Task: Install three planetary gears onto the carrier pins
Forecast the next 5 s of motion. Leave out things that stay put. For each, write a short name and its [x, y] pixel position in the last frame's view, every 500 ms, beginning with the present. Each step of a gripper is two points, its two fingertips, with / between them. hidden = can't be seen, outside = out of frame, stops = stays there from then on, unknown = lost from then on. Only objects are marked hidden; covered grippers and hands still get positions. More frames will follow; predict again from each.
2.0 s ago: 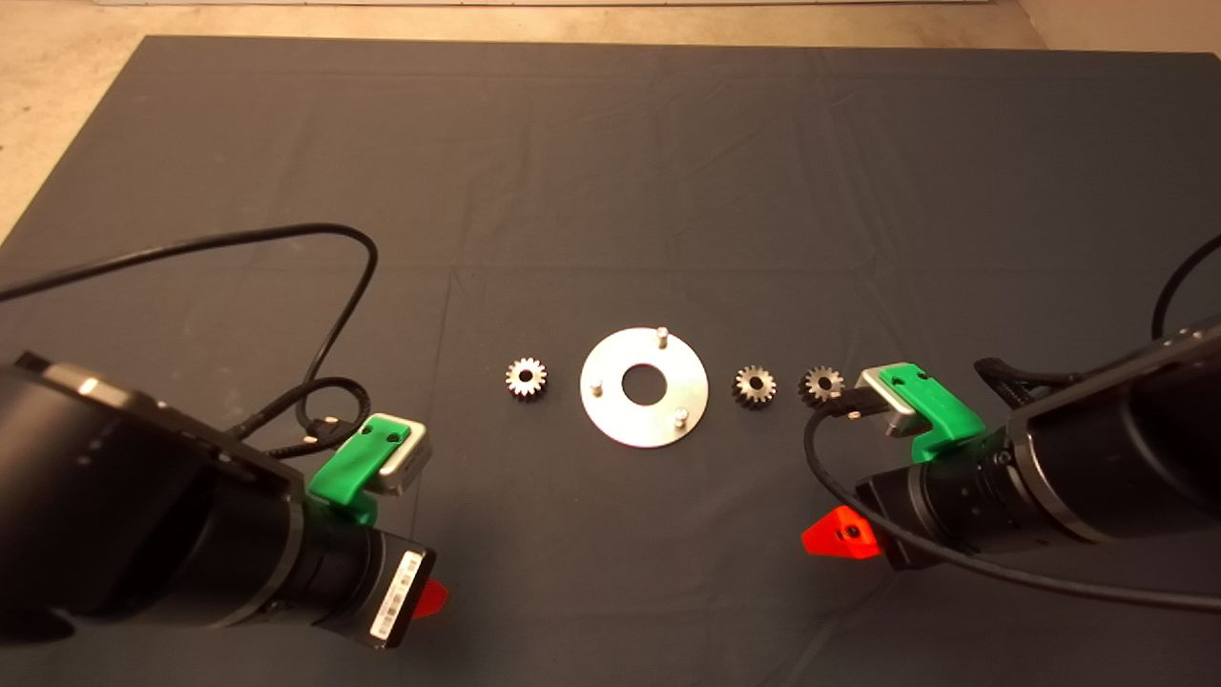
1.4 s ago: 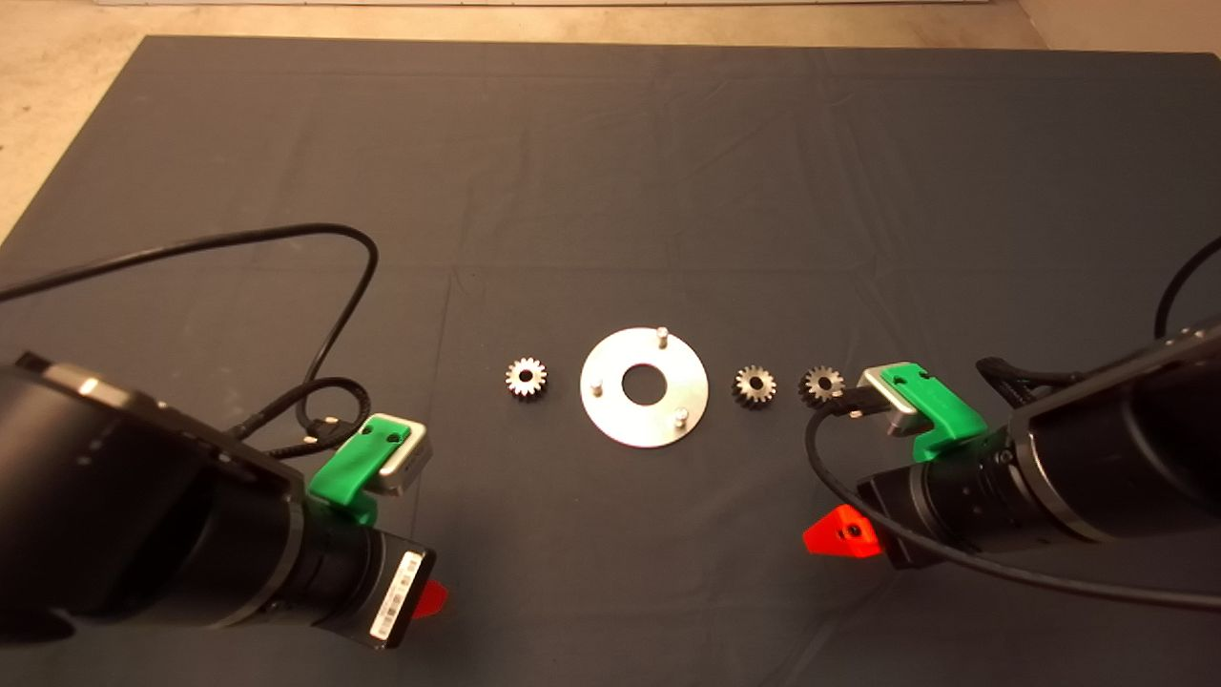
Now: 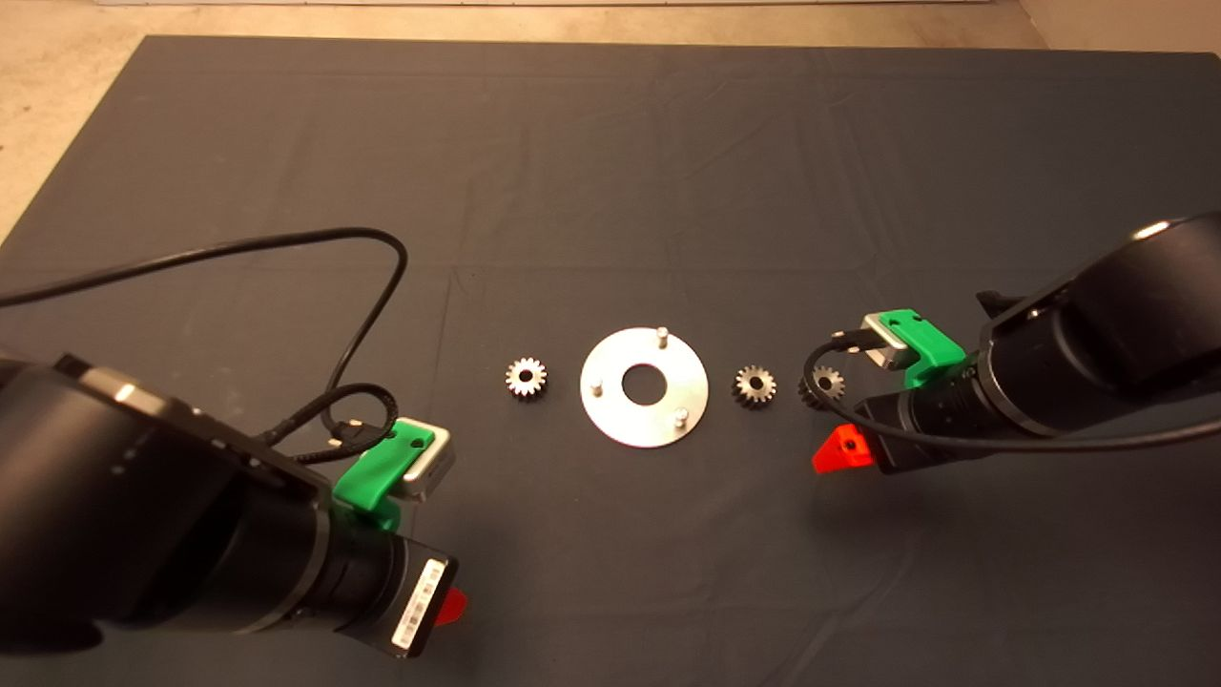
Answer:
robot's right gripper: [824, 465]/[917, 449] [824, 429]/[913, 414] [846, 409]/[934, 397] [858, 404]/[944, 393] [854, 409]/[938, 399] [827, 412]/[908, 401] [818, 407]/[898, 397] [818, 401]/[899, 393] [818, 403]/[897, 397] [808, 399]/[886, 394] [803, 396]/[879, 392]

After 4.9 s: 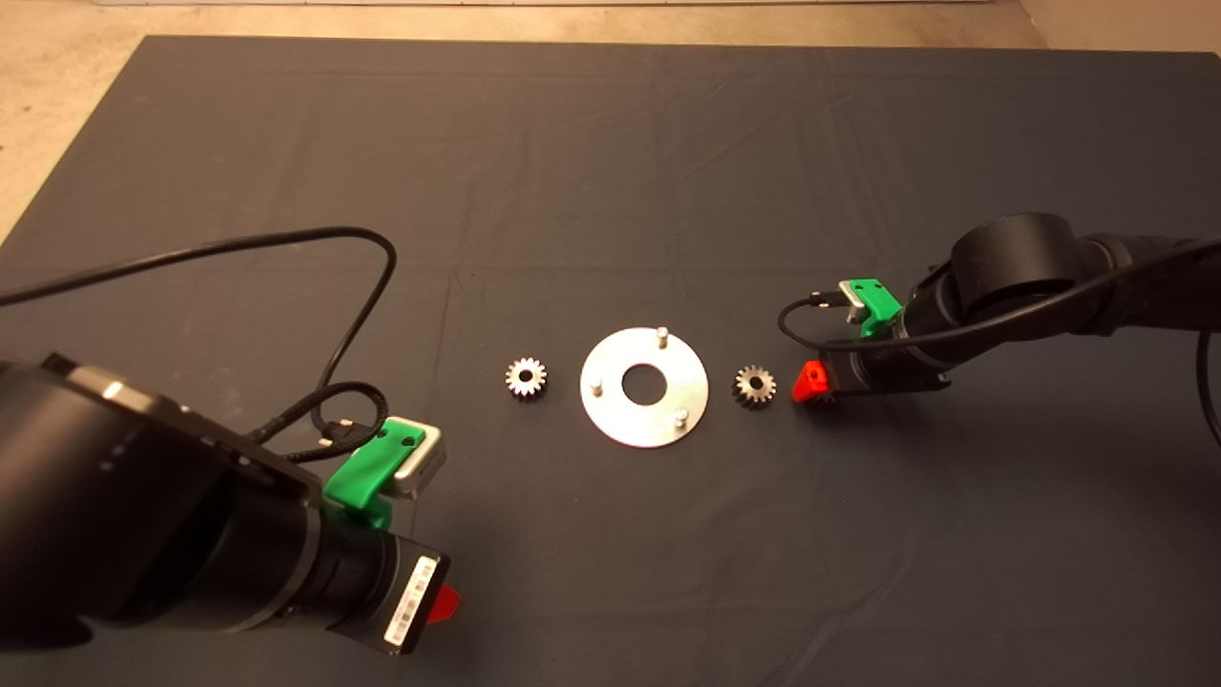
small metal gear: [822, 385] [822, 385] [822, 385] [822, 385] [822, 385] [823, 386] [824, 387] [823, 392] [832, 374] [824, 385] [780, 382]
robot's right gripper: [803, 396]/[879, 392] [795, 392]/[865, 390] [797, 398]/[859, 396] [797, 392]/[850, 391] [794, 387]/[838, 386] [801, 385]/[835, 384] [804, 385]/[834, 384] [802, 391]/[830, 389] [815, 380]/[842, 378] [815, 385]/[843, 384] [768, 375]/[798, 373]

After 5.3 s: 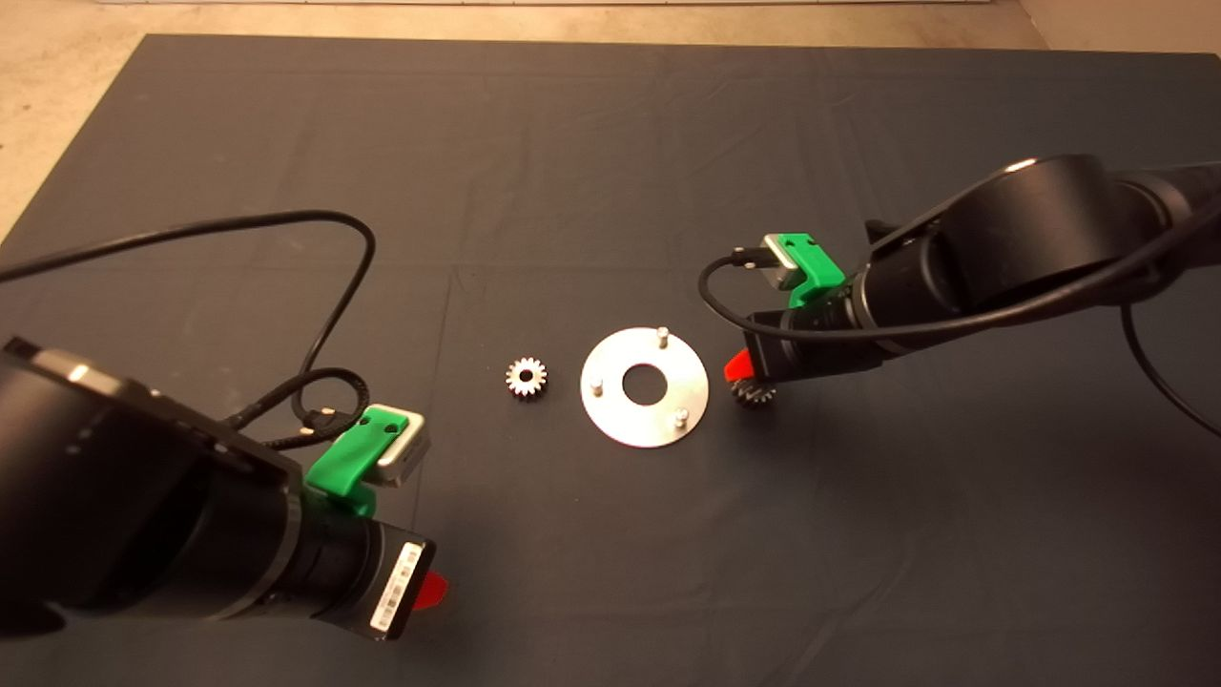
small metal gear: [750, 374] [712, 374] [706, 384] [702, 394] [702, 407] [702, 420] [697, 422] [692, 425] [689, 429] [688, 425] [677, 422]
robot's right gripper: [734, 370]/[764, 368] [685, 368]/[714, 365] [696, 378]/[726, 373] [691, 388]/[721, 381] [693, 418]/[723, 410] [690, 416]/[719, 409] [676, 414]/[705, 405] [674, 418]/[702, 409] [673, 436]/[701, 427] [669, 427]/[696, 417] [659, 424]/[686, 415]

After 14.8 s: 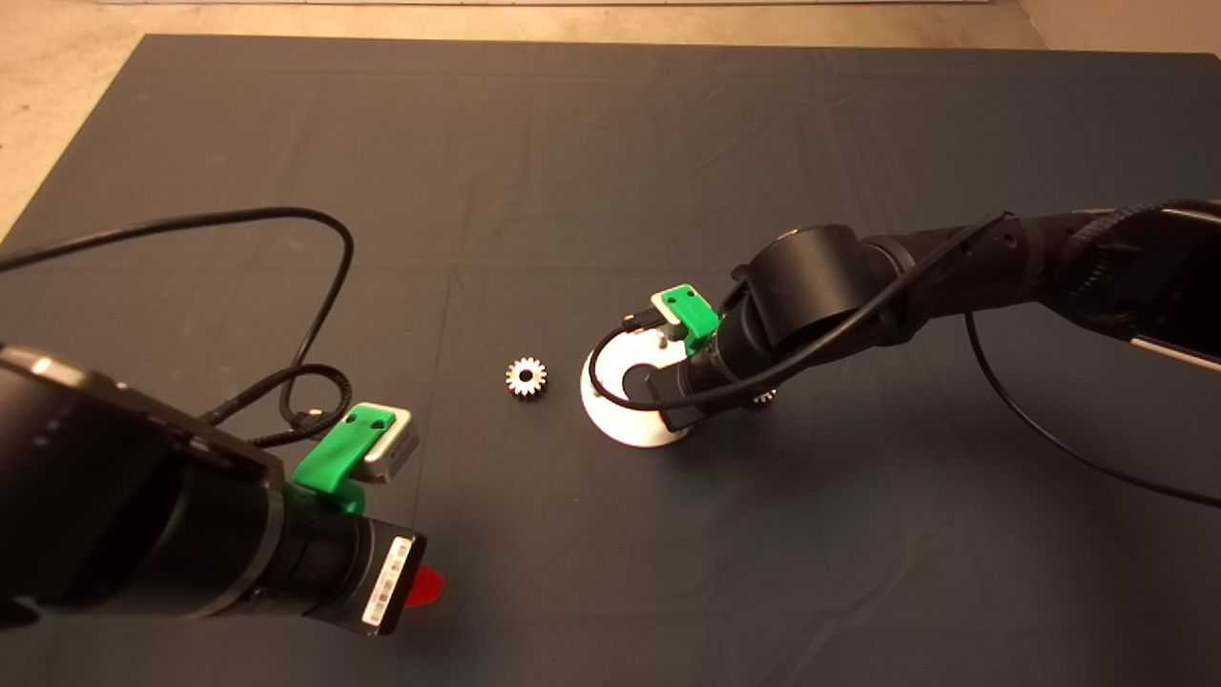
robot's right gripper: [668, 411]/[694, 401] [668, 411]/[694, 401] [668, 413]/[694, 403] [668, 413]/[694, 402] [666, 413]/[696, 402] [665, 413]/[698, 401] [660, 414]/[703, 398] [711, 395]/[756, 383] [739, 389]/[785, 378] [745, 388]/[795, 376] [748, 386]/[797, 375]

